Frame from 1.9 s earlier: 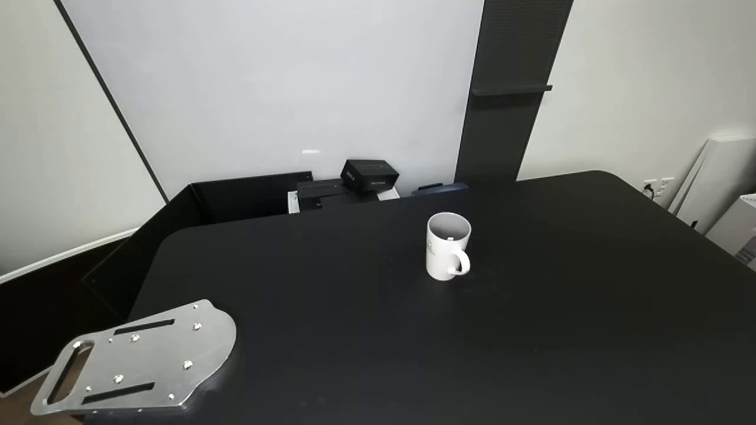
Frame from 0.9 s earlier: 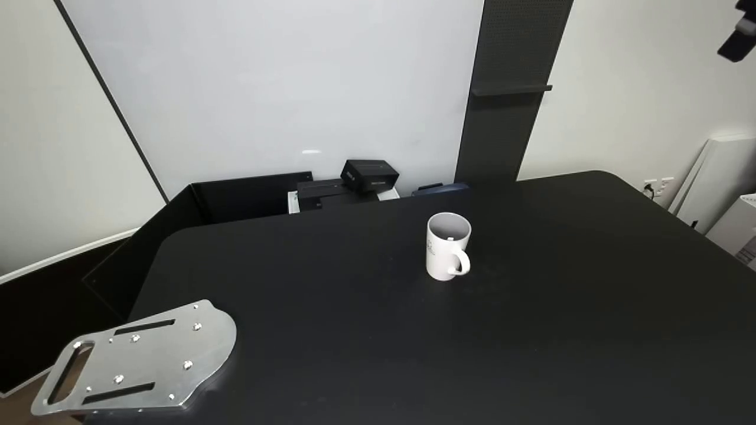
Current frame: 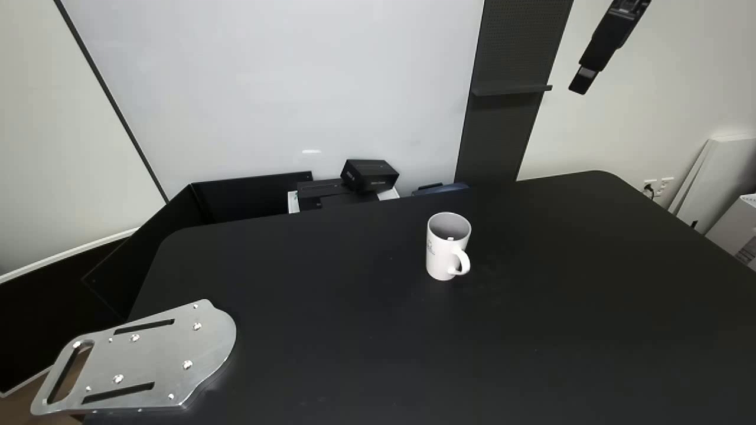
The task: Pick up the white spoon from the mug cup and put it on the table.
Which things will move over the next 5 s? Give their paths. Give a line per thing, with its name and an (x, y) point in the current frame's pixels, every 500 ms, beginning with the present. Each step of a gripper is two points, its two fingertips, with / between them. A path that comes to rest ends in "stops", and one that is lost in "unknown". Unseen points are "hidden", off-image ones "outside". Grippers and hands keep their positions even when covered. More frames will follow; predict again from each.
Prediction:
gripper: (597, 59)/(577, 87) (527, 75)/(529, 111) (500, 105)/(510, 144) (489, 141)/(498, 181) (484, 170)/(493, 210) (485, 176)/(495, 216) (485, 176)/(495, 216) (484, 172)/(496, 213) (478, 183)/(491, 224) (461, 195)/(474, 236) (452, 197)/(463, 237)

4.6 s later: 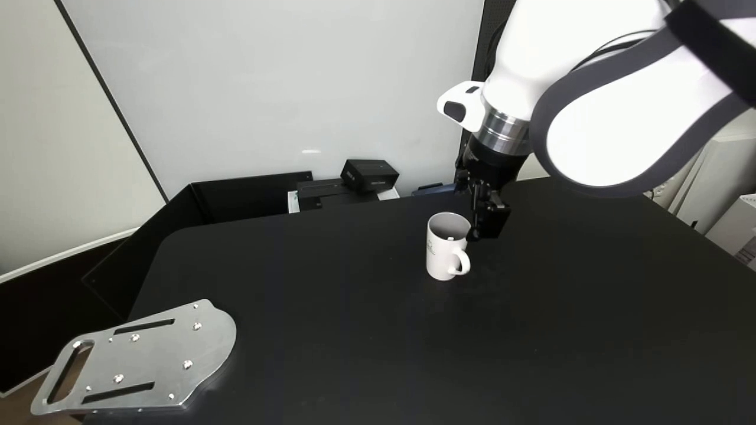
white plastic spoon: (446, 250) (446, 250) (446, 250) (446, 250) (446, 250) (446, 249) (445, 245) (444, 240) (443, 229) (450, 208) (467, 190)
gripper: (458, 195)/(471, 236) (451, 199)/(462, 239) (450, 207)/(460, 247) (452, 213)/(462, 252) (451, 217)/(461, 256) (449, 225)/(456, 253) (450, 235)/(451, 242) (449, 234)/(449, 235) (442, 210)/(442, 211) (449, 188)/(449, 188) (465, 150)/(465, 151)

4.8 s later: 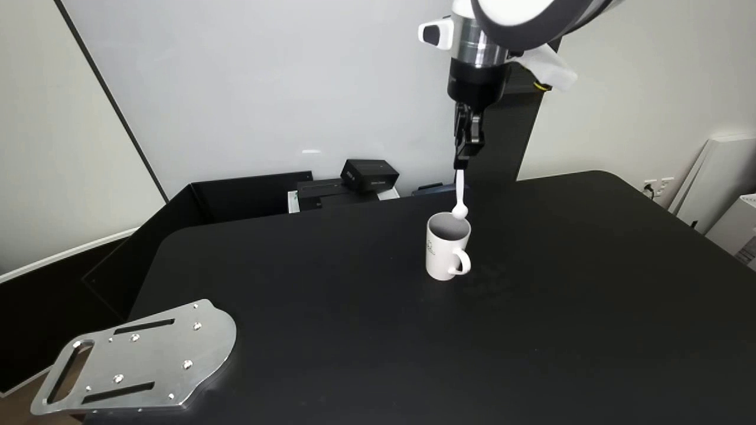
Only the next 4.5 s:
white plastic spoon: (459, 194) (478, 184) (489, 186) (488, 204) (488, 223) (502, 240) (502, 242) (500, 252) (498, 262) (499, 262)
gripper: (459, 166)/(459, 166) (476, 138)/(476, 139) (497, 162)/(497, 162) (497, 179)/(497, 179) (504, 211)/(504, 212) (519, 229)/(519, 230) (516, 229)/(516, 230) (521, 245)/(525, 258) (518, 238)/(532, 271) (524, 221)/(544, 258)

